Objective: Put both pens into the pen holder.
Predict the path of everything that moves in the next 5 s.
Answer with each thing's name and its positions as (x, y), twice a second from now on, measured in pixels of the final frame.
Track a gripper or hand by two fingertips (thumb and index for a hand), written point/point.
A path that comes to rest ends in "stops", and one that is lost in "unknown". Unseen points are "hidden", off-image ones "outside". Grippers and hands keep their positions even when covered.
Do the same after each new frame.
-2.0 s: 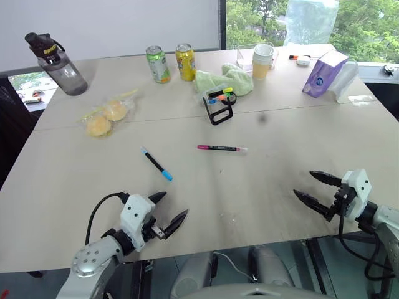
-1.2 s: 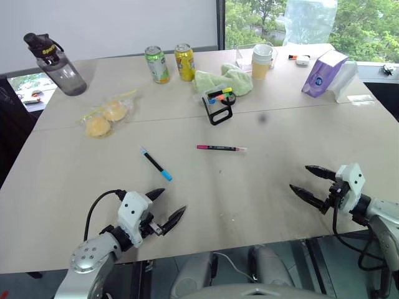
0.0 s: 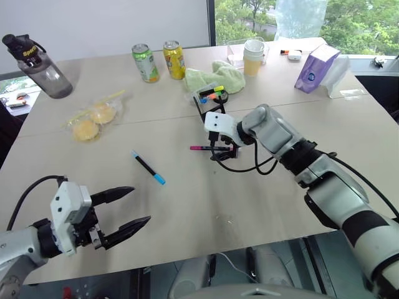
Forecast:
black pen with pink cap: (215, 148) (211, 150) (206, 146) (194, 101) (235, 67) (219, 98) (203, 130) (200, 138) (203, 151) (202, 155) (200, 155)
black pen with blue cap: (148, 168) (144, 168) (144, 168) (144, 168) (142, 169) (141, 169) (140, 169) (142, 169) stops
large clear plastic bag: (300, 16) (295, 15) (295, 15) (294, 15) (291, 14) (289, 14) (286, 14) (290, 14) (294, 14) stops
left gripper: (135, 188)/(151, 216) (134, 191)/(152, 219) (137, 190)/(155, 216) (139, 175)/(158, 202) (142, 162)/(161, 185) (152, 138)/(172, 152) (163, 114)/(182, 118) (187, 121)/(200, 125) (203, 131)/(209, 136) (210, 138)/(212, 144) (211, 138)/(213, 145)
right gripper: (211, 158)/(216, 137) (211, 154)/(212, 146) (207, 147)/(208, 143) (190, 103)/(193, 99) (231, 69)/(235, 67) (215, 101)/(218, 97) (199, 132)/(201, 127) (195, 143)/(198, 136) (195, 164)/(199, 152) (195, 169)/(198, 156) (194, 162)/(197, 156)

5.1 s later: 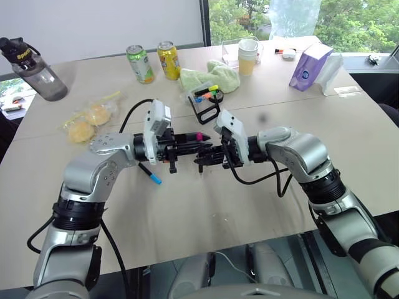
black pen with pink cap: (200, 154) (221, 117) (227, 71) (225, 67) (222, 72) (215, 74) (203, 85) (198, 95) (199, 97) (206, 97) (204, 97)
black pen with blue cap: (144, 168) (144, 168) (144, 168) (142, 169) (140, 169) (140, 169) (140, 169) (141, 169) (146, 167) (152, 164) (151, 166)
large clear plastic bag: (294, 14) (294, 14) (294, 14) (290, 14) (286, 14) (286, 14) (286, 14) (288, 14) (295, 16) (304, 17) (301, 19)
left gripper: (211, 138)/(213, 145) (171, 116)/(186, 131) (154, 126)/(175, 137) (147, 121)/(170, 132) (141, 116)/(165, 126) (137, 118)/(161, 127) (137, 123)/(161, 131) (136, 128)/(161, 135) (136, 145)/(159, 145) (132, 163)/(156, 158) (138, 162)/(163, 158)
right gripper: (194, 161)/(196, 156) (213, 121)/(218, 116) (218, 73)/(224, 70) (218, 67)/(224, 66) (216, 71)/(222, 70) (208, 73)/(215, 72) (196, 79)/(206, 77) (190, 91)/(211, 86) (208, 161)/(216, 134) (223, 164)/(233, 141) (225, 166)/(236, 143)

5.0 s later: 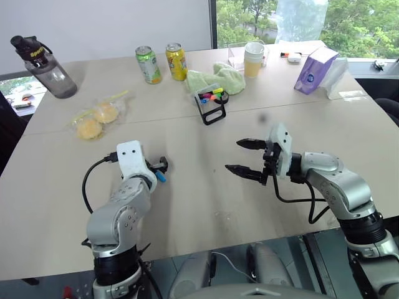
black pen with pink cap: (204, 97) (199, 99) (201, 98) (204, 98) (203, 98) (198, 98) (198, 98) (196, 99) stops
black pen with blue cap: (151, 166) (143, 168) (181, 155) (221, 140) (226, 128) (232, 66) (215, 74) (209, 81) (205, 90) (199, 98) (201, 97)
large clear plastic bag: (301, 19) (292, 19) (296, 19) (301, 18) (309, 9) (324, 45) (340, 43) (344, 59) (343, 77) (346, 79) (350, 80)
left gripper: (138, 162)/(163, 158) (140, 164)/(149, 164) (180, 153)/(185, 154) (217, 140)/(222, 146) (206, 129)/(224, 149) (175, 128)/(196, 141) (164, 128)/(186, 138) (159, 128)/(181, 138) (158, 130)/(181, 140) (156, 130)/(179, 140) (154, 141)/(178, 151)
right gripper: (225, 166)/(236, 143) (224, 167)/(235, 143) (217, 149)/(229, 134) (213, 129)/(225, 123) (221, 117)/(225, 113) (225, 55)/(232, 50) (207, 64)/(213, 59) (203, 70)/(209, 66) (202, 76)/(211, 71) (198, 83)/(219, 72) (226, 121)/(241, 103)
human hand on the left: outside (362, 69)/(358, 73) (332, 52)/(329, 55) (318, 30)/(317, 34) (330, 1)/(324, 7) (343, 53)/(340, 59) (355, 52)/(352, 58) (359, 61)/(357, 63) (354, 81)/(353, 77) (356, 79)/(352, 76) (361, 79)/(357, 77)
human hand on the right: outside (386, 107)/(381, 114) (379, 100)/(376, 106) (375, 95)/(373, 100) outside outside (356, 82)/(355, 88) outside outside outside outside

